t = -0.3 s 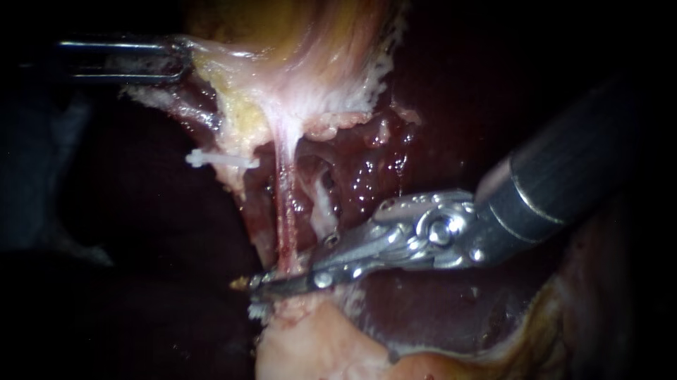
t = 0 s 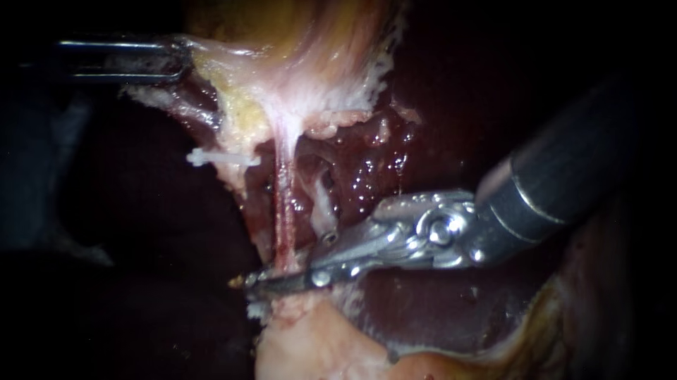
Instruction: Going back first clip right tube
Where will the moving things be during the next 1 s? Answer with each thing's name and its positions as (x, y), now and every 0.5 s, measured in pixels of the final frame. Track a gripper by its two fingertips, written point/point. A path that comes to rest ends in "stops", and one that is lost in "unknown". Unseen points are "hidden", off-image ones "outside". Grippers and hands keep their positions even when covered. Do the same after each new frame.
white surgical clip: (278, 278) (290, 258) (291, 256)
right gripper: (252, 275)/(246, 289) (273, 233)/(253, 288) (335, 208)/(323, 269)

